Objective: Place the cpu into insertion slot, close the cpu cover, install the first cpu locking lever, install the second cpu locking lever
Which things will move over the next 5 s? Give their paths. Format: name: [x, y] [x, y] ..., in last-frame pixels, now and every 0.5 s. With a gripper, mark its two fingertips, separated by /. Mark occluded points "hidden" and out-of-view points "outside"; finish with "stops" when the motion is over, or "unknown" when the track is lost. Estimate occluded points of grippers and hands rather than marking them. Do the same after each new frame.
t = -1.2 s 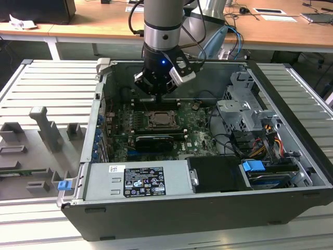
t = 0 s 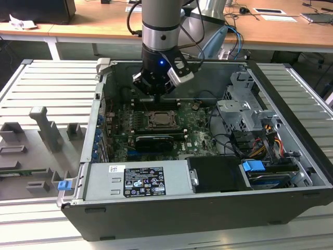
gripper: [156, 107]/[156, 107] [155, 107]/[155, 107] [155, 107]/[155, 107] [155, 107]/[154, 107] [153, 107]/[153, 107] [151, 107]/[150, 107] [148, 108]/[148, 108] [143, 108]/[143, 108] [140, 108]/[140, 108] [137, 108]/[137, 108] [135, 103]/[135, 103]

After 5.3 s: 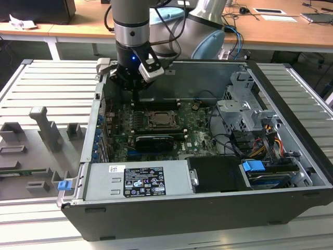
metal CPU locking lever: [144, 104] [146, 103] [147, 102] [149, 102] [156, 105] [159, 107] stops
gripper: [135, 102]/[135, 102] [141, 102]/[141, 102] [143, 102]/[143, 102] [145, 102]/[145, 102] [147, 102]/[147, 102] [149, 102]/[149, 102] [151, 102]/[150, 102] [152, 102]/[152, 102] [154, 102]/[154, 102] [156, 102]/[156, 102] [157, 102]/[157, 102]

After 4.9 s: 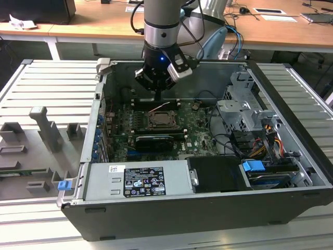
gripper: [157, 102]/[157, 102] [157, 102]/[157, 102] [157, 103]/[157, 103] [158, 106]/[157, 106] [159, 106]/[159, 106] [159, 107]/[159, 107] [161, 108]/[161, 108] [163, 109]/[163, 109] [164, 110]/[164, 110] stops

